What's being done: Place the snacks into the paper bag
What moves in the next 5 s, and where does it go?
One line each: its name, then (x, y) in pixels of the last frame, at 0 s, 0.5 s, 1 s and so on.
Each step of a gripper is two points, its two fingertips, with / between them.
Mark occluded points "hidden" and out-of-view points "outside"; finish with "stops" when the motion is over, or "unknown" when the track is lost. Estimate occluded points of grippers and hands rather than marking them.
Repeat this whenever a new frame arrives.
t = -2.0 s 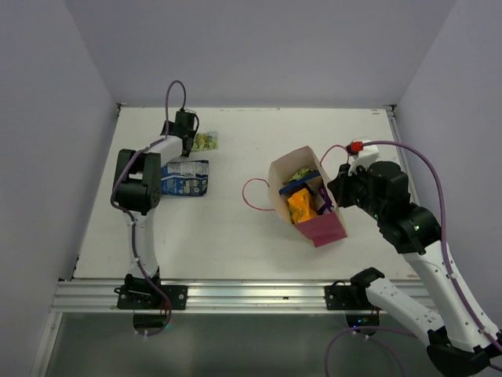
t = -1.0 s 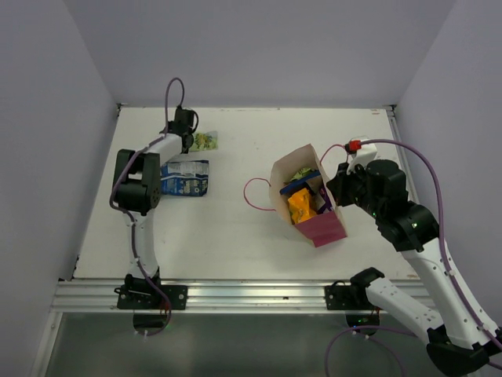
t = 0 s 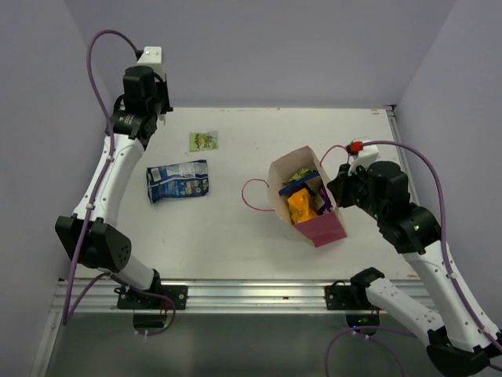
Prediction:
green snack packet: (161, 115) (192, 121) (221, 131) (250, 151) (274, 174) (285, 187) (290, 199) (293, 212) (290, 211) (293, 201) (302, 199)
robot's left gripper: (163, 96)/(163, 96) (187, 95)/(187, 95) (225, 118)/(225, 118) (255, 138)/(255, 138) (284, 162)/(284, 162) (293, 175)/(293, 175) (304, 188)/(304, 188) (305, 204)/(305, 204) (302, 203)/(302, 203) (303, 192)/(303, 192) (317, 186)/(317, 186)

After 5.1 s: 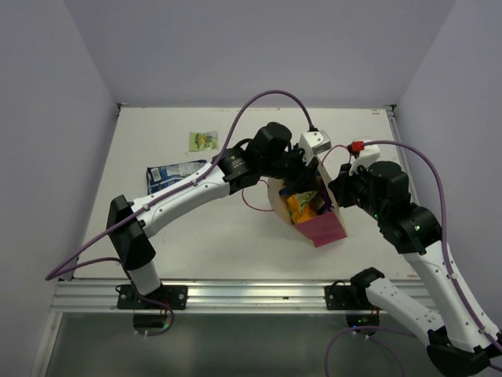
green snack packet: (304, 199) (295, 207) (290, 210) stops
robot's left gripper: (318, 184)/(320, 188) (307, 166)/(319, 184) (284, 150)/(301, 169) (249, 135)/(271, 148) (197, 130)/(221, 131) (175, 139)/(196, 131) (174, 143)/(190, 134) (173, 138)/(190, 131) (184, 135)/(202, 133) (187, 139)/(203, 139) (195, 140)/(202, 141)

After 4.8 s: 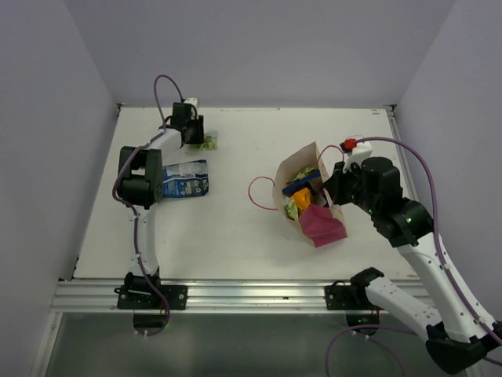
green snack packet: (203, 141) (204, 146) (207, 157) (208, 159) (208, 159) (208, 159) (208, 156) (211, 148) (226, 135) (248, 135) (276, 158)
robot's left gripper: (192, 140)/(202, 140) (199, 144)/(199, 144) (198, 153)/(198, 153) (201, 134)/(201, 134) (196, 144)/(209, 144) (202, 159)/(216, 160) (208, 157)/(213, 157) (207, 156)/(212, 157) (219, 137)/(223, 138) (243, 136)/(246, 138) (273, 170)/(275, 173)

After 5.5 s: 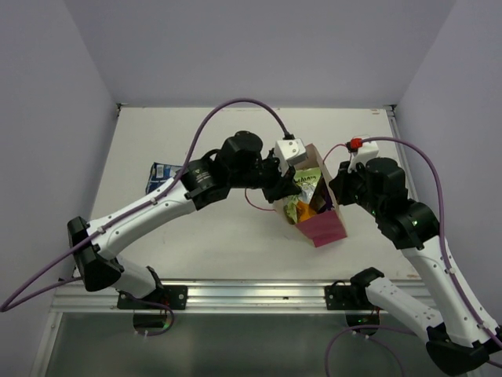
green snack packet: (306, 185) (313, 195) (311, 199) (307, 198) stops
blue and white chip bag: (180, 184) (180, 184) (180, 184) (180, 184) (180, 184) (180, 184) (180, 184) (180, 184) (179, 184) (178, 184) (179, 174)
robot's left gripper: (298, 187)/(300, 191) (306, 197)/(308, 200) (302, 201)/(303, 204) (296, 189)/(305, 200) (296, 173)/(309, 191) (257, 137)/(281, 154) (183, 136)/(213, 141) (166, 161)/(193, 162) (165, 180)/(185, 179) (177, 180)/(177, 180) (177, 174)/(177, 174)

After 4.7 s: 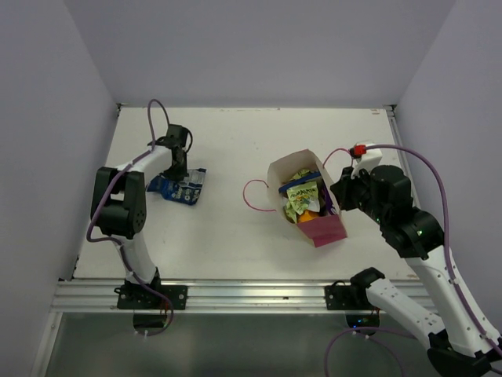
blue and white chip bag: (177, 185) (181, 166) (186, 140) (202, 114) (246, 122) (283, 135) (297, 151) (299, 166) (302, 179) (308, 190) (310, 192)
robot's left gripper: (177, 180)/(177, 180) (177, 160)/(177, 160) (180, 132)/(180, 132) (194, 108)/(194, 108) (237, 118)/(237, 118) (277, 132)/(277, 132) (290, 149)/(290, 149) (295, 165)/(295, 165) (298, 178)/(298, 178) (313, 192)/(313, 192) (313, 197)/(313, 197)

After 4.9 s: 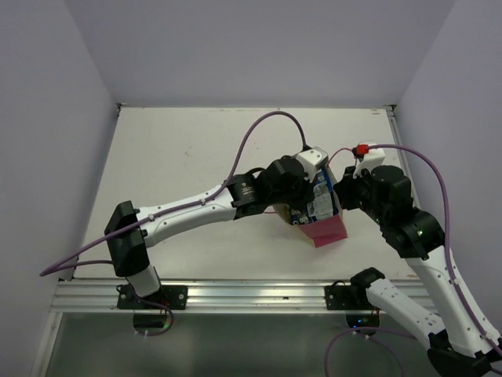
green snack packet: hidden hidden hidden (292, 209) (296, 205) hidden hidden (302, 200) (299, 203) (295, 206) (296, 207)
blue and white chip bag: (311, 192) (309, 192) (308, 191) (314, 192) (320, 189) (330, 185) (326, 186) (324, 187) (321, 188) (316, 189) (317, 190)
pink paper bag: (310, 198) (308, 198) (308, 198) (311, 198) (318, 196) (329, 194) (328, 194) (325, 194) (321, 195) stops
robot's left gripper: (313, 198)/(313, 198) (306, 191)/(314, 197) (300, 167)/(309, 175) (302, 177)/(310, 183) (309, 172)/(320, 182) (295, 131)/(320, 150) (231, 126)/(263, 137) (204, 145)/(237, 153) (203, 151)/(235, 159) (223, 169)/(251, 176) (258, 199)/(280, 203)
robot's right gripper: (335, 186)/(336, 185) (335, 186)/(336, 185) (335, 185)/(336, 185) (337, 185)/(338, 185) (347, 183)/(347, 183) (353, 179)/(353, 179) (357, 181)/(371, 183) (363, 180)/(393, 186) (359, 185)/(388, 190) (362, 185)/(390, 191) (357, 186)/(385, 191)

